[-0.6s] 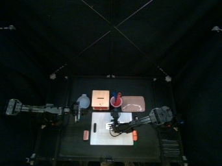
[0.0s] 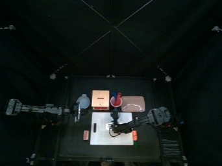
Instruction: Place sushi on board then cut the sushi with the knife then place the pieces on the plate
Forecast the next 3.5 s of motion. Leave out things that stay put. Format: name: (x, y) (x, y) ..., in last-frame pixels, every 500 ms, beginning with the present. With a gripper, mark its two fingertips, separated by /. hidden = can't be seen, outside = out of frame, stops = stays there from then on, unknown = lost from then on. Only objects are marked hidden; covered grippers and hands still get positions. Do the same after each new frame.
left gripper: (87, 113)/(87, 111) (87, 113)/(87, 111) (87, 113)/(87, 111) (87, 112)/(87, 110) (87, 111)/(87, 108) (88, 109)/(88, 107) stops
right gripper: (108, 129)/(108, 124) (111, 124)/(110, 120) (114, 120)/(112, 116) (119, 109)/(116, 105) (121, 95)/(118, 93) (119, 94)/(116, 92) (117, 96)/(114, 94) (117, 98)/(114, 97)

